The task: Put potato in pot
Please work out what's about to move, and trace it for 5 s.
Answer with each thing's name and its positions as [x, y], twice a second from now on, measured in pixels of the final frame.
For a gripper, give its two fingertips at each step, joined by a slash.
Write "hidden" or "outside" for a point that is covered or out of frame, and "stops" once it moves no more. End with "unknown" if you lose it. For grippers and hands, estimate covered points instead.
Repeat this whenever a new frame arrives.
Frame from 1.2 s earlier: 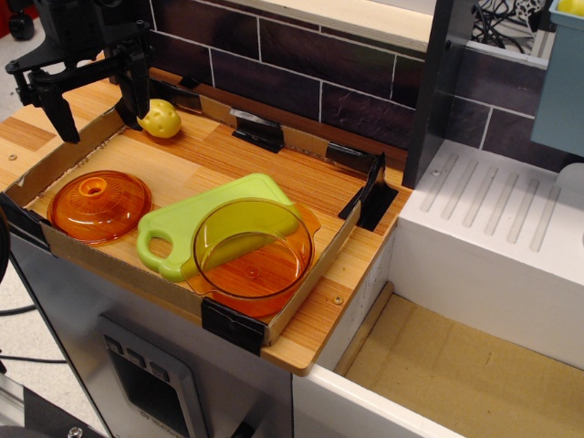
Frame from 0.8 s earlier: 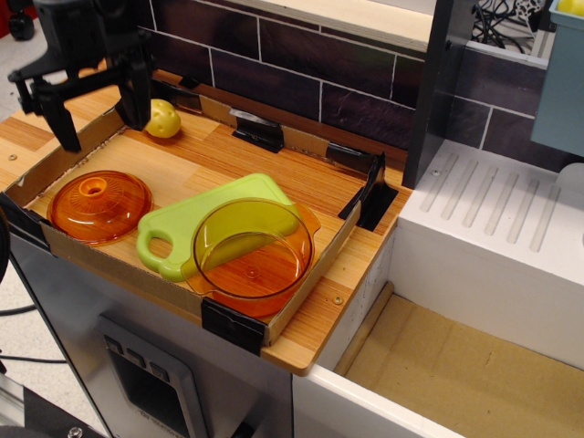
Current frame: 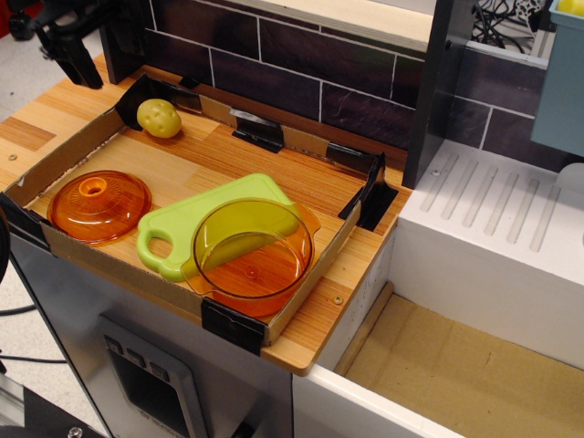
yellow toy potato: [159, 119] [159, 119] [159, 119] [159, 116] [153, 104] [154, 88] [176, 112] [203, 167] [227, 215] [245, 258] [244, 281]
black robot gripper: [95, 87]/[136, 55] [114, 106]/[153, 74] [133, 124]/[169, 93] [148, 138]/[181, 107] [144, 130]/[176, 99] [146, 117]/[179, 88] [163, 146]/[208, 117] [188, 205]/[238, 171] [209, 231]/[263, 193] [225, 238]/[282, 198] [216, 193]/[269, 153]

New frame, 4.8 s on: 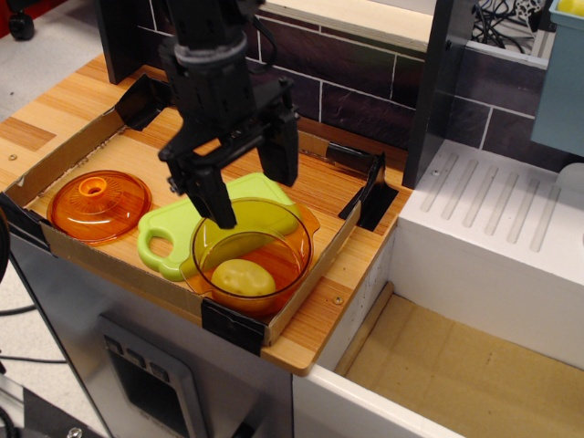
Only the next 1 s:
black robot gripper: [227, 225]/[286, 184] [199, 144]/[245, 105] [199, 128]/[242, 89]

